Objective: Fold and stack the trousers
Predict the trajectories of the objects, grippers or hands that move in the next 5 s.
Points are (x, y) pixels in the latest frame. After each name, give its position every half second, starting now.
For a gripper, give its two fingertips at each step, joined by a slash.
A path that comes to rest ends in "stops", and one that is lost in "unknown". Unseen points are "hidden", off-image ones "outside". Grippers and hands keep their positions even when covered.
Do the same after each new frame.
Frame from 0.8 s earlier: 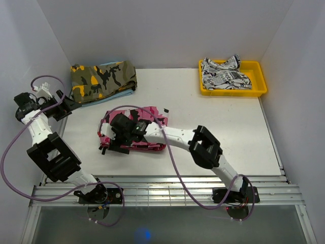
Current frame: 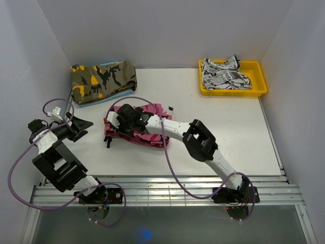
pink camouflage trousers: (138, 126) (140, 126) (141, 126) (141, 125) (142, 124) (143, 124) (143, 121) (140, 112) (140, 108) (136, 93) (129, 74)
robot's left gripper: (88, 130)/(93, 123) (104, 129)/(108, 119) (98, 128)/(101, 117) (99, 131)/(102, 120) (100, 134)/(105, 123) (111, 138)/(115, 126) (120, 133)/(122, 123) (119, 114)/(120, 113) (123, 103)/(124, 103) (121, 97)/(122, 97) (106, 73)/(107, 73)
robot's right gripper: (123, 133)/(123, 133) (126, 131)/(126, 130) (125, 147)/(127, 135) (125, 137)/(125, 137) (125, 135)/(125, 134) (125, 136)/(125, 135) (123, 136)/(123, 135) (151, 115)/(158, 104) (172, 123)/(180, 126) (155, 118)/(156, 118) (154, 83)/(155, 83)

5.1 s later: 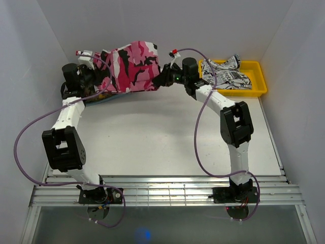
pink camouflage trousers: (127, 69) (106, 70) (99, 79) (95, 76) (95, 75) (93, 74) (91, 74) (90, 73) (93, 71) stops
robot's left gripper: (103, 72)/(105, 72) (83, 75)/(84, 75) (79, 87)/(79, 86) (72, 69)/(73, 69) (60, 71)/(74, 68) (71, 58)/(86, 61) (109, 84)/(122, 88) (113, 80)/(113, 80) (118, 74)/(118, 74) (115, 74)/(129, 75) (109, 111)/(123, 111)
robot's right gripper: (153, 80)/(155, 80) (132, 81)/(133, 80) (128, 81)/(139, 74) (152, 62)/(164, 55) (154, 83)/(163, 75) (174, 82)/(185, 74) (188, 103)/(199, 98) (191, 102)/(202, 98) (192, 102)/(202, 98) (200, 102)/(211, 98) (227, 110)/(241, 106)

